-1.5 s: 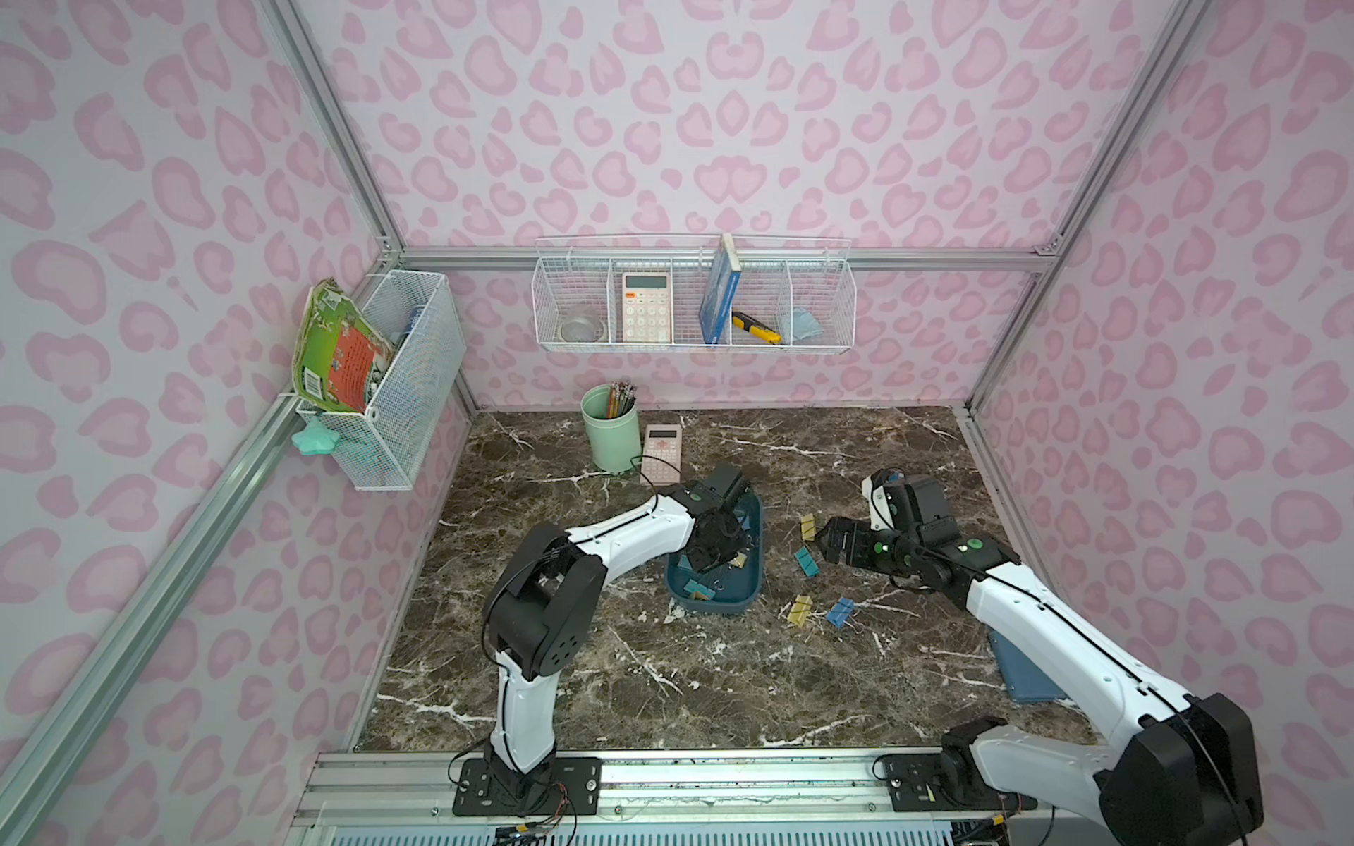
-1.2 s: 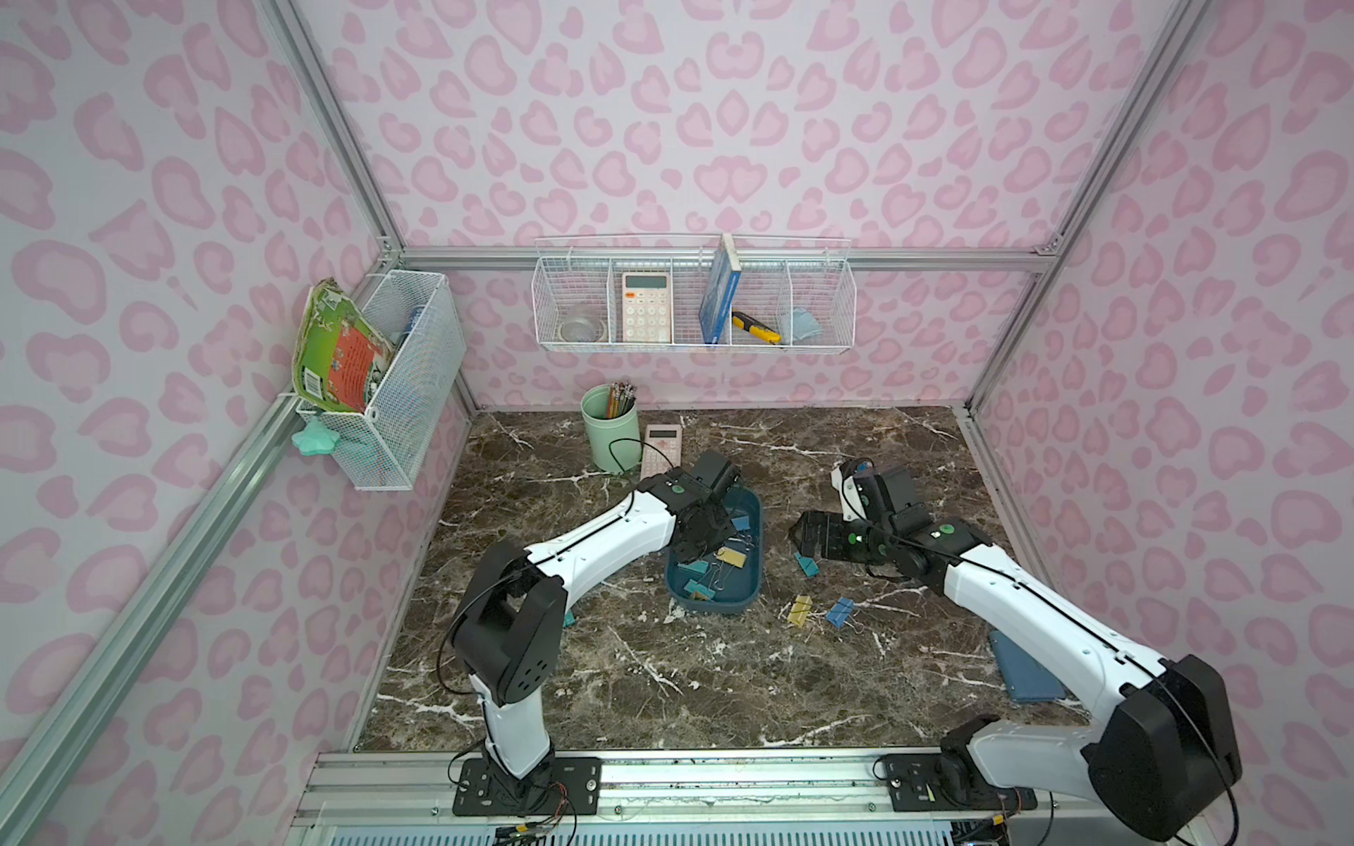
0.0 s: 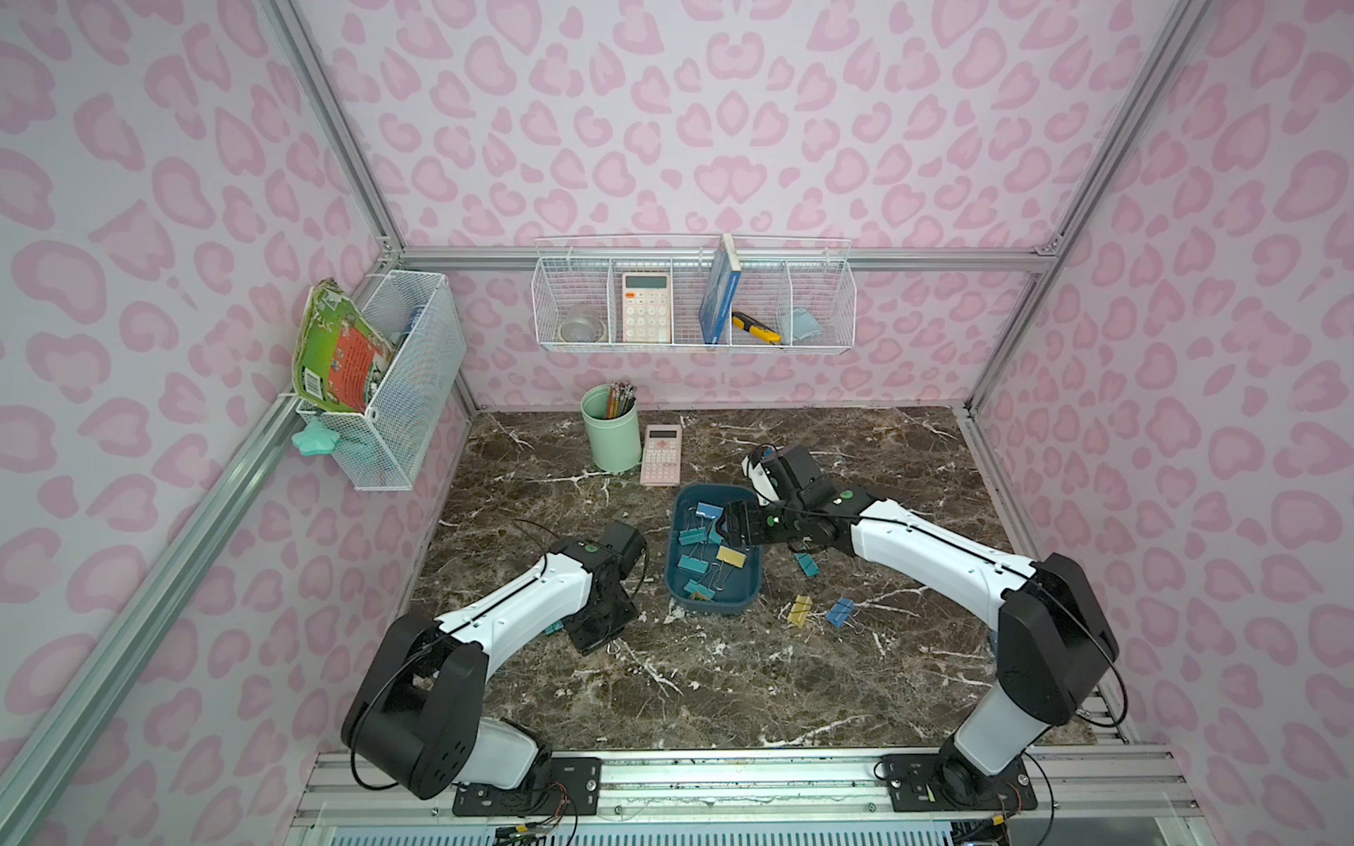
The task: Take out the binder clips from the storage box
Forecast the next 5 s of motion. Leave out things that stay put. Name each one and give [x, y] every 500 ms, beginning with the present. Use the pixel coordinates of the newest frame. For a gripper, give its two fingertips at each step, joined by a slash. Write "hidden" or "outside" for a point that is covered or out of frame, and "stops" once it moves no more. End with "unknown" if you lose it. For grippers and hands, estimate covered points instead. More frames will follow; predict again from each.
robot's left gripper: [605, 640]/[607, 639] [584, 622]/[625, 599] [564, 588]/[620, 560] [559, 585]/[615, 558] [558, 586]/[615, 558] [558, 587]/[614, 559] [558, 587]/[614, 559] [560, 582]/[617, 556] [559, 583]/[615, 556] [565, 578]/[621, 552] [581, 565]/[636, 541]
robot's right gripper: [717, 528]/[758, 524] [716, 524]/[736, 521] [726, 534]/[738, 531] [736, 543]/[739, 542] [734, 548]/[738, 547] [735, 533]/[746, 530] [738, 536]/[739, 536] [733, 525]/[739, 523] [736, 536]/[738, 535] [739, 510]/[740, 509] [741, 522]/[743, 522]

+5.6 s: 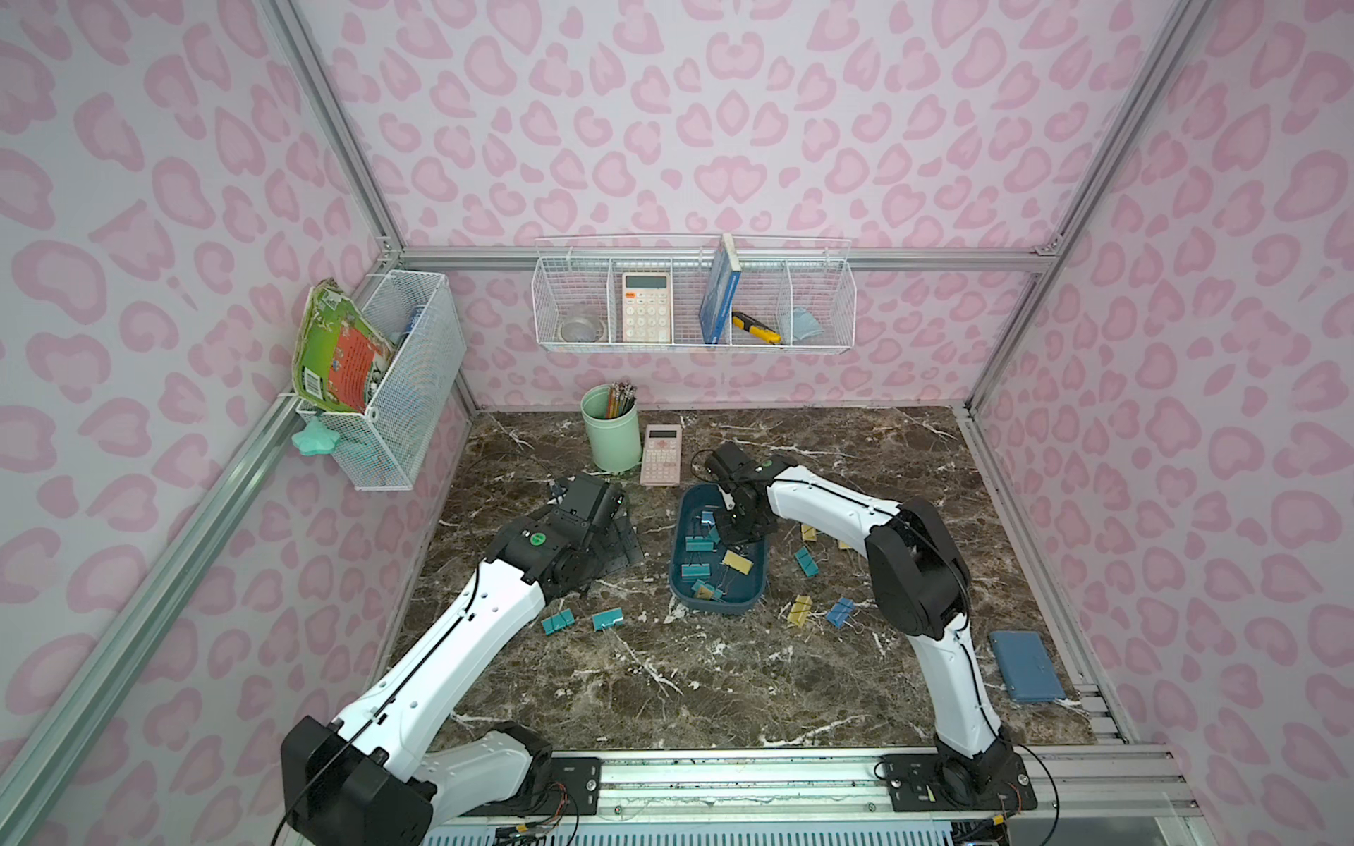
robot's left gripper: [572, 570]/[628, 545] [572, 570]/[628, 545] [571, 573]/[627, 547] [573, 572]/[629, 546] [580, 571]/[635, 546] [582, 572]/[637, 547] [582, 572]/[637, 548] [598, 571]/[648, 550] [672, 549]/[705, 532] [696, 529]/[716, 515] [699, 527]/[716, 514]

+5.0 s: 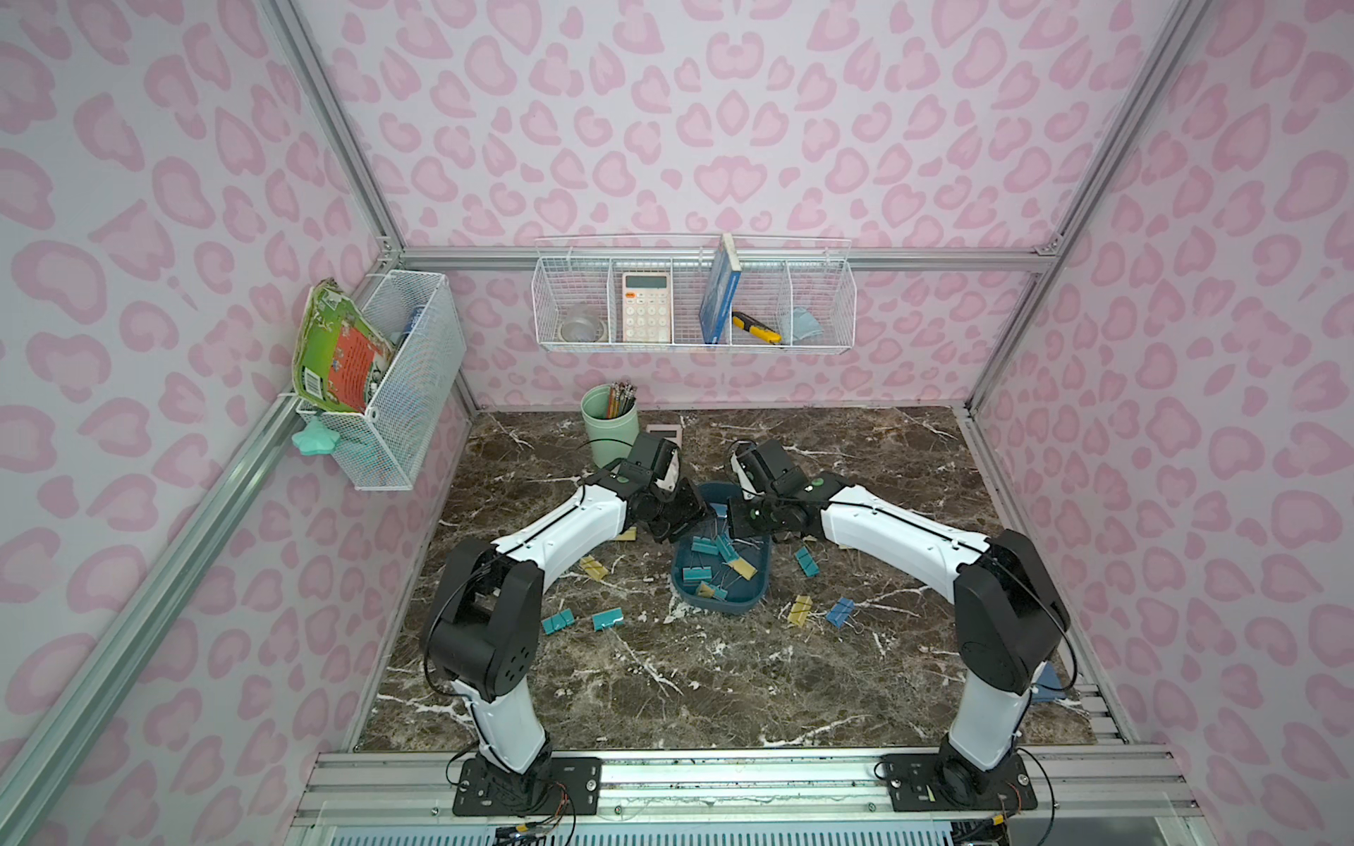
blue binder clip: [719, 512] [719, 512] [719, 512] [719, 514] [721, 516] [721, 508] hidden hidden [853, 493] stops
robot's left gripper: [699, 527]/[716, 514] [682, 536]/[703, 521] [645, 539]/[687, 516] [617, 548]/[667, 523] [606, 557]/[657, 531] [607, 558]/[658, 532] [621, 547]/[670, 521] [624, 545]/[673, 519] [630, 553]/[679, 528] [611, 559]/[663, 535] [575, 573]/[630, 547]
robot's right gripper: [734, 519]/[735, 519] [724, 539]/[735, 537] [714, 509]/[744, 506] [702, 507]/[739, 505] [711, 507]/[731, 507] [720, 484]/[742, 484] [802, 477]/[825, 482] [850, 477]/[871, 485] [830, 469]/[867, 479] [723, 501]/[748, 498] [698, 518]/[706, 518]

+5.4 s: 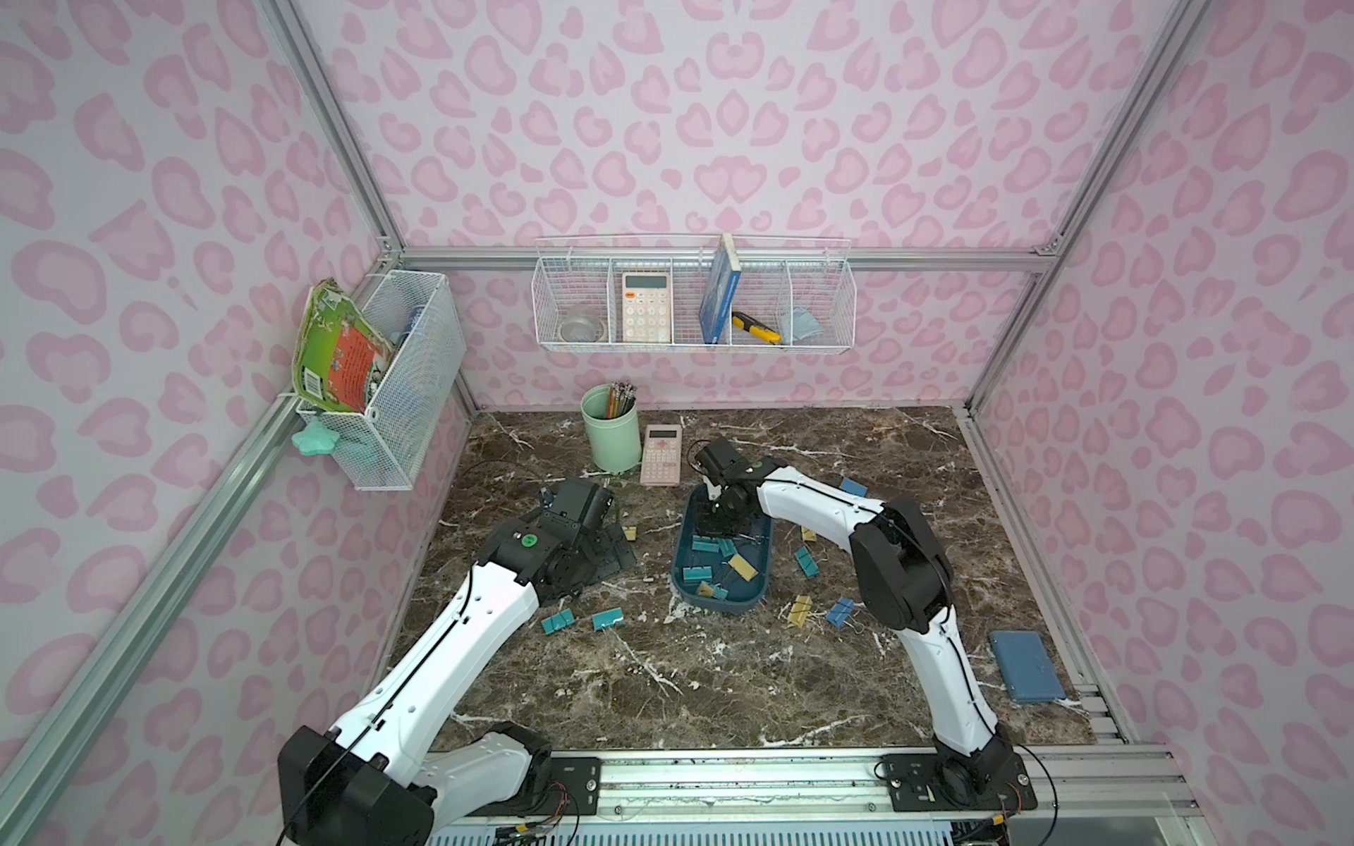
teal binder clip: [704, 546] [757, 546] [809, 546] [856, 567] [887, 608] stops
teal binder clip: [696, 573] [696, 574] [696, 575] [696, 575] [696, 575] [696, 575] [696, 575] [694, 574] [692, 571] [678, 546] [597, 548]
robot's left gripper: [566, 580]/[622, 553] [563, 582]/[619, 555] [583, 570]/[636, 543] [622, 548]/[671, 525] [646, 548]/[692, 529] [685, 554]/[704, 549] [699, 559]/[707, 557] [698, 561]/[704, 559] [701, 567]/[703, 567] [691, 534]/[693, 533] [597, 538]/[600, 537]
robot's right gripper: [700, 532]/[707, 532] [698, 528]/[700, 528] [745, 499]/[746, 500] [869, 559]/[870, 559] [877, 586]/[892, 595] [843, 534]/[876, 546] [806, 534]/[857, 547] [802, 536]/[853, 547] [802, 536]/[852, 548] [781, 531]/[832, 538] [714, 527]/[764, 522]

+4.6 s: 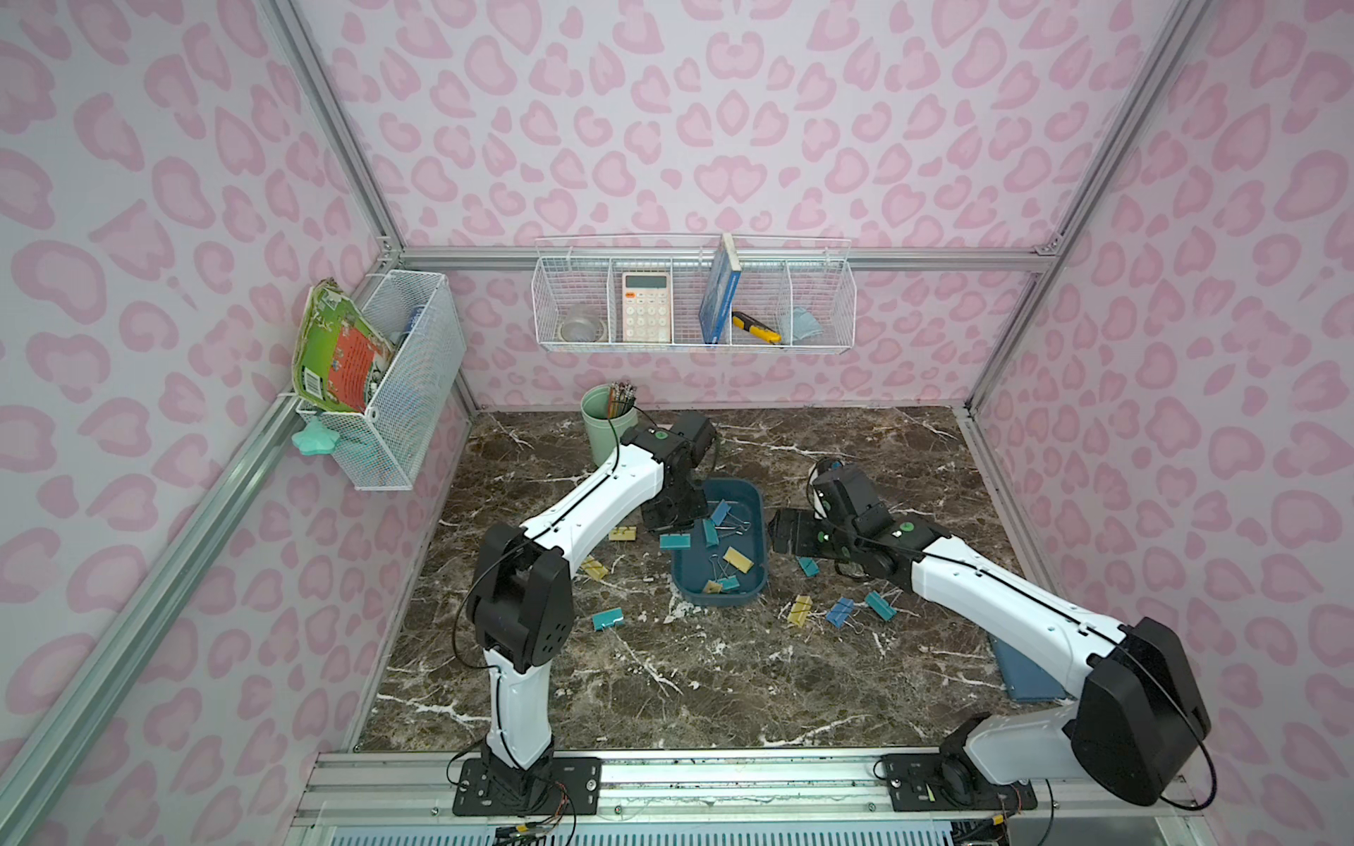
teal binder clip: [675, 539] [578, 550] [544, 567] [548, 577] hidden hidden hidden hidden hidden hidden [548, 577]
robot's left gripper: [680, 530]/[682, 529] [582, 538]/[584, 537] [546, 555]/[548, 554] [548, 555]/[568, 542] [647, 537]/[661, 531] [698, 559]/[709, 557] [704, 573]/[715, 571] [707, 573]/[709, 573] [695, 544]/[697, 543] [668, 539]/[687, 534] [612, 539]/[654, 522]
robot's right gripper: [769, 528]/[820, 533] [704, 527]/[753, 521] [692, 534]/[741, 524] [700, 528]/[749, 519] [746, 534]/[797, 532] [769, 537]/[820, 539] [769, 540]/[820, 542] [768, 542]/[818, 544] [756, 540]/[806, 541] [748, 549]/[777, 548] [754, 548]/[767, 548]

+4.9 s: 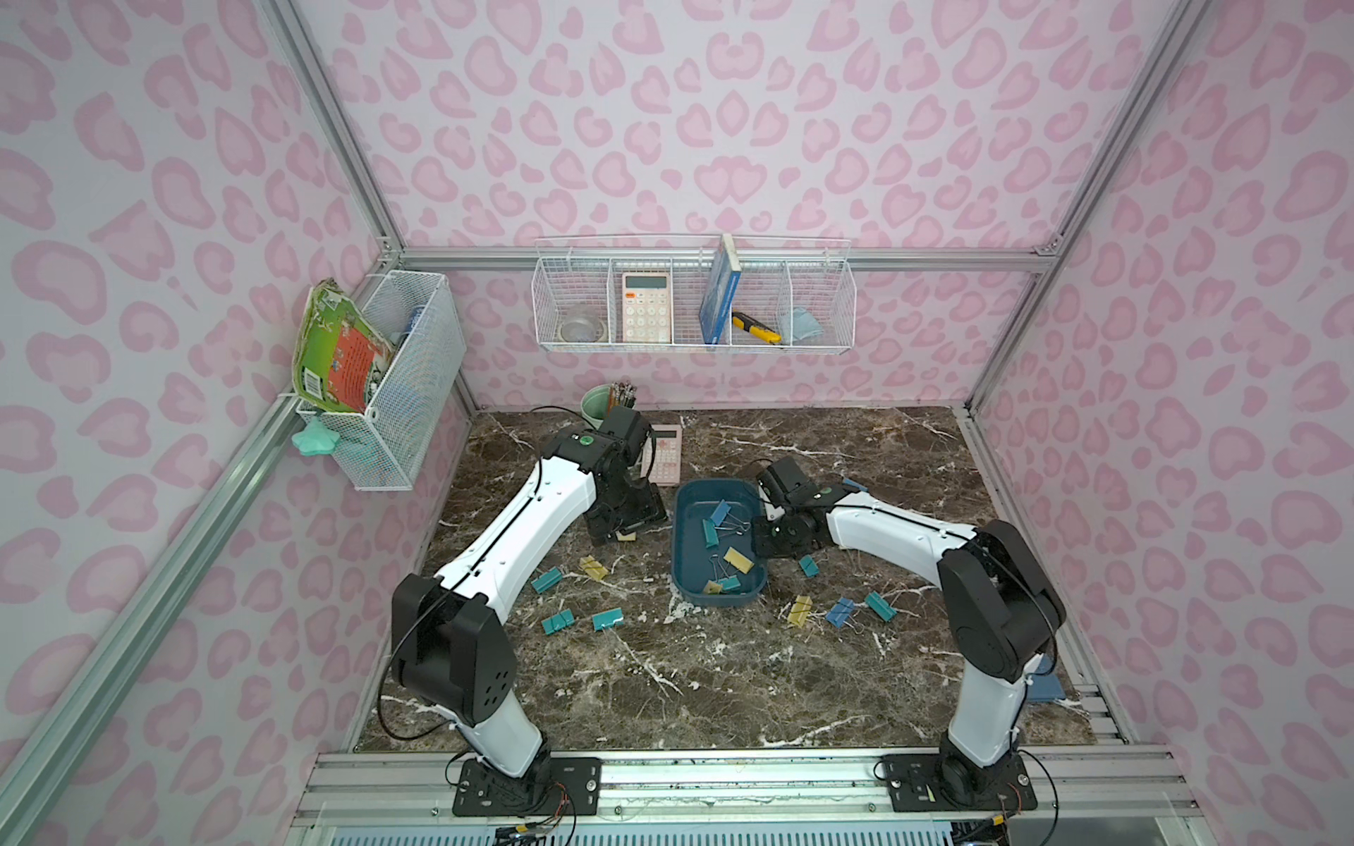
yellow binder clip: [736, 560] [742, 548] [736, 541] [718, 541] [711, 536] [713, 539] [713, 539] [713, 539] [713, 539] hidden hidden
teal binder clip: [726, 584] [730, 569] [730, 551] [726, 531] [729, 521] [730, 518] [731, 518] [731, 518] [732, 518] hidden hidden
robot's left gripper: [618, 538]/[658, 523] [593, 540]/[639, 519] [589, 550]/[635, 527] [590, 552]/[637, 530] [598, 550]/[643, 526] [643, 547]/[677, 536] [677, 521]/[700, 516] [702, 549]/[722, 541] [702, 550]/[722, 541] [702, 544]/[724, 534] [714, 535]/[723, 532]
robot's right gripper: [752, 547]/[771, 547] [761, 531]/[764, 531] [771, 546]/[774, 547] [767, 540]/[770, 541] [749, 545]/[752, 546] [735, 517]/[771, 523] [751, 519]/[799, 525] [794, 519]/[843, 530] [801, 520]/[850, 531] [804, 527]/[854, 538] [801, 534]/[851, 544]

